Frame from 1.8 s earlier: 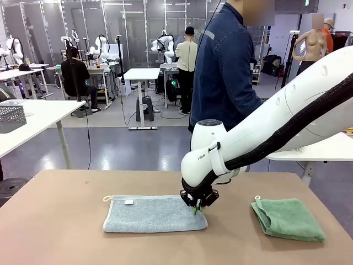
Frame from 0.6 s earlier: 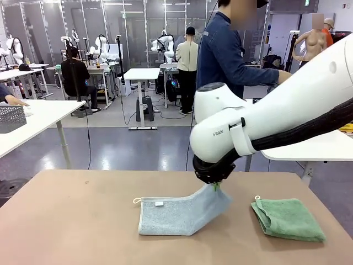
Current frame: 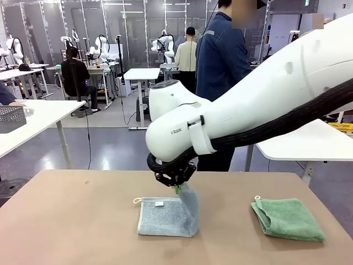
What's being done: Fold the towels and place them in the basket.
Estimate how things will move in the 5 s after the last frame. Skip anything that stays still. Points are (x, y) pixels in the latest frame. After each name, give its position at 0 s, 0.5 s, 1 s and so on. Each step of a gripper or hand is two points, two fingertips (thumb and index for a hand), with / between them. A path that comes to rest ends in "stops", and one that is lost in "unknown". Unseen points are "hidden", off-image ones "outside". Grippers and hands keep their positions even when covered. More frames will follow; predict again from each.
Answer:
light blue towel: (170, 214) (165, 215) stops
hand on the left: outside outside outside outside outside (212, 148)/(208, 153) (218, 147)/(214, 151) (220, 146)/(216, 150) (188, 147)/(185, 151) (166, 149)/(164, 153) (158, 149)/(156, 154)
robot's right gripper: (178, 191)/(177, 192) (155, 198)/(154, 198) (156, 202)/(142, 203) (156, 199)/(140, 200) (161, 195)/(138, 196) (160, 196)/(137, 196) (160, 196)/(137, 196) (162, 194)/(139, 194) (191, 190)/(169, 182) (201, 208)/(183, 195) (194, 217)/(180, 204)

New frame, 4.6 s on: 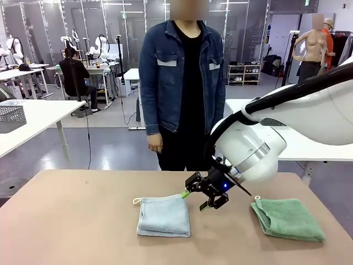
light blue towel: (164, 216) (164, 216) (164, 216) (160, 216) (158, 216) (157, 216) (163, 216) (201, 209) (239, 197) (263, 189) (279, 196)
hand on the left: (162, 149)/(160, 153) (157, 149)/(156, 154) (153, 149)/(151, 154) (159, 150)/(158, 155) (170, 151)/(168, 157) (178, 152)/(176, 158) (170, 154)/(168, 159) (163, 155)/(162, 160) stops
hand on the right: outside outside outside outside outside (236, 151)/(238, 157) outside (221, 156)/(222, 161) stops
robot's right gripper: (199, 210)/(183, 197) (193, 219)/(179, 206) (187, 220)/(175, 209) (179, 219)/(172, 213) (175, 217)/(174, 216) (173, 218)/(172, 217) (173, 212)/(172, 211) (206, 197)/(205, 196) (245, 181)/(244, 181) (271, 173)/(270, 173) (284, 181)/(283, 181)

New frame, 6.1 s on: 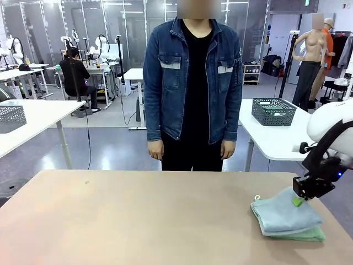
light blue towel: (286, 213) (288, 214) (288, 214) (288, 214) (288, 214) (288, 214) (288, 214) (287, 209) (284, 201) (279, 195) (279, 137)
green towel: (288, 220) (288, 220) (288, 220) (288, 220) (288, 220) (288, 220) (288, 220) (288, 220) (286, 219) (280, 200) (281, 141)
hand on the left: (163, 155)/(162, 160) (164, 154)/(162, 160) (167, 154)/(165, 160) (172, 153)/(169, 158) (178, 153)/(176, 158) (174, 156)/(172, 162) (163, 164)/(161, 169) (156, 168)/(153, 174) (154, 169)/(151, 174) (160, 170)/(157, 175) (185, 170)/(183, 175)
hand on the right: (221, 155)/(222, 159) (221, 155)/(222, 159) (223, 156)/(224, 160) (228, 157)/(229, 161) (233, 158)/(232, 163) (239, 162)/(239, 167) (275, 173)/(291, 183) (297, 185)/(321, 195) (295, 196)/(317, 201) (282, 189)/(300, 187) (277, 127)/(285, 122)
robot's right gripper: (305, 203)/(291, 202) (314, 199)/(297, 197) (320, 200)/(294, 198) (320, 200)/(294, 197) (320, 200)/(294, 197) (320, 198)/(295, 196) (348, 149)/(317, 151) outside/(339, 101) outside outside outside

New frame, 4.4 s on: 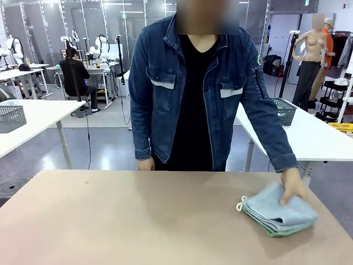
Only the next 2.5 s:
light blue towel: (279, 209) (280, 140) (277, 124) (275, 109) stops
green towel: (280, 214) (281, 141) hidden hidden hidden hidden
hand on the left: (154, 169)/(152, 175) (181, 172)/(178, 177) (204, 163)/(200, 168) (227, 154)/(222, 158) (229, 154)/(223, 157) (231, 154)/(225, 157)
hand on the right: (282, 204)/(303, 203) (279, 130)/(286, 124) (272, 117)/(280, 115) (265, 104)/(274, 106) outside outside

